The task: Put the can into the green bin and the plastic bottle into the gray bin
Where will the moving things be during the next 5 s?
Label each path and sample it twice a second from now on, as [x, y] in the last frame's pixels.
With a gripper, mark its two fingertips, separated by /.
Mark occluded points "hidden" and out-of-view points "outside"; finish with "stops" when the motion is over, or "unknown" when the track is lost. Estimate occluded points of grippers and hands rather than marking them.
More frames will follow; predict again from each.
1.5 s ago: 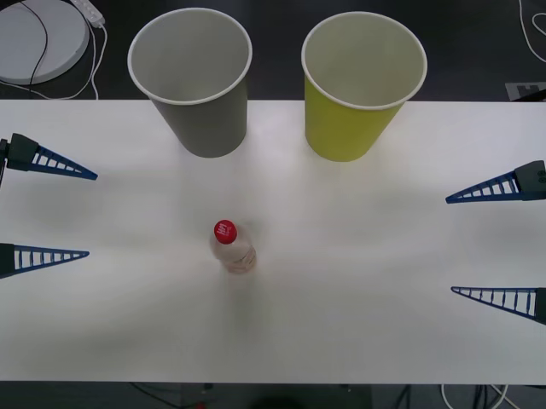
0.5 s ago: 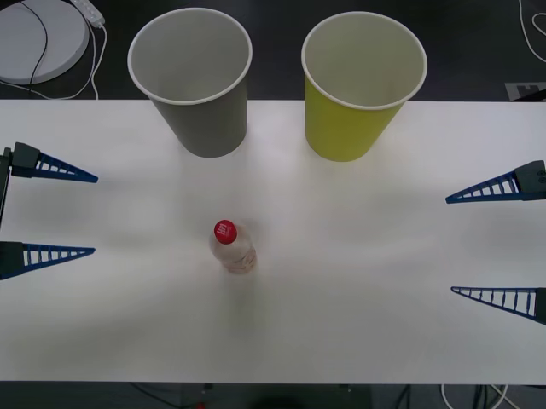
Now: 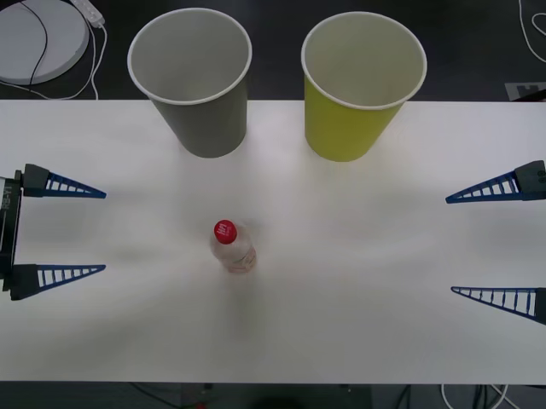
clear plastic bottle with red cap: [233, 248] [233, 248] [233, 248] [233, 248] [233, 248] [233, 248] [233, 248] [233, 248] [234, 247] [237, 244] [230, 237]
robot's left gripper: [103, 265]/[105, 199] [113, 289]/[116, 223] [145, 291]/[142, 228] [176, 289]/[169, 228] [200, 286]/[190, 226] [220, 280]/[207, 222] [241, 276]/[227, 220] [258, 270]/[243, 215] [258, 257]/[250, 228] [258, 250]/[254, 236] [254, 241]/[250, 226]

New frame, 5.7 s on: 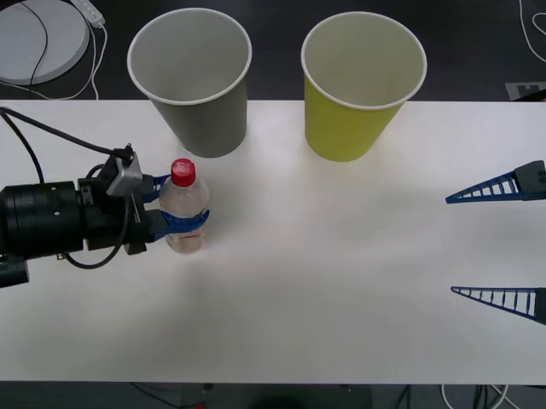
clear plastic bottle with red cap: [184, 208] [132, 194] [87, 173] [55, 151] [30, 129] [7, 102] [19, 79] [34, 57] [67, 37] [106, 17] [137, 5]
robot's left gripper: [211, 209]/[205, 195] [164, 194]/[158, 181] [117, 171]/[109, 159] [89, 148]/[79, 137] [56, 123]/[45, 112] [35, 101]/[25, 90] [50, 80]/[41, 70] [69, 58]/[61, 48] [104, 33]/[96, 24] [143, 7]/outside outside

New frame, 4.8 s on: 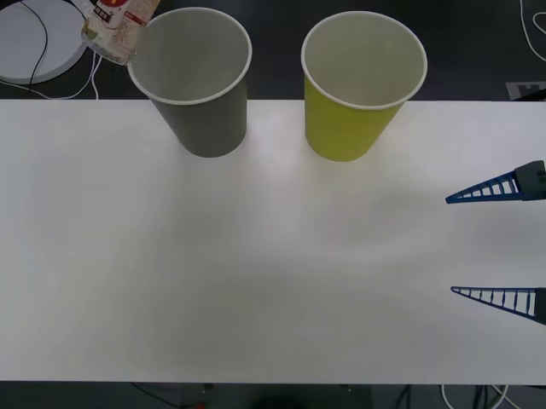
clear plastic bottle with red cap: [129, 6] [149, 5] [170, 3] [179, 65] [196, 91] [196, 94] [190, 92] [190, 91] [194, 93] stops
robot's left gripper: outside outside outside [225, 1]/outside [222, 0]/outside [205, 11]/outside [165, 42]/[137, 4] [139, 85]/[118, 44] [121, 139]/[108, 91] [95, 190]/[93, 129] [86, 235]/[92, 167]

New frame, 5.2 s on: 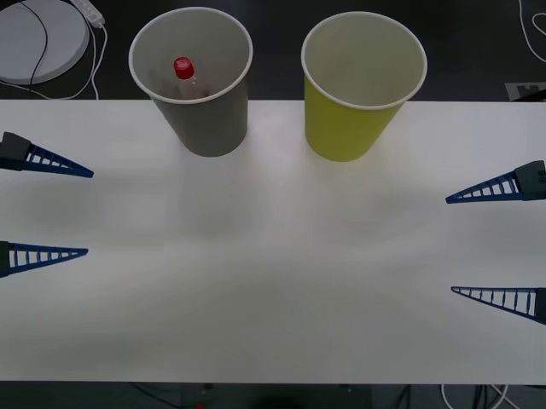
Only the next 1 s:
robot's left gripper: [86, 248]/[92, 178] [92, 257]/[96, 184] [98, 260]/[103, 187]

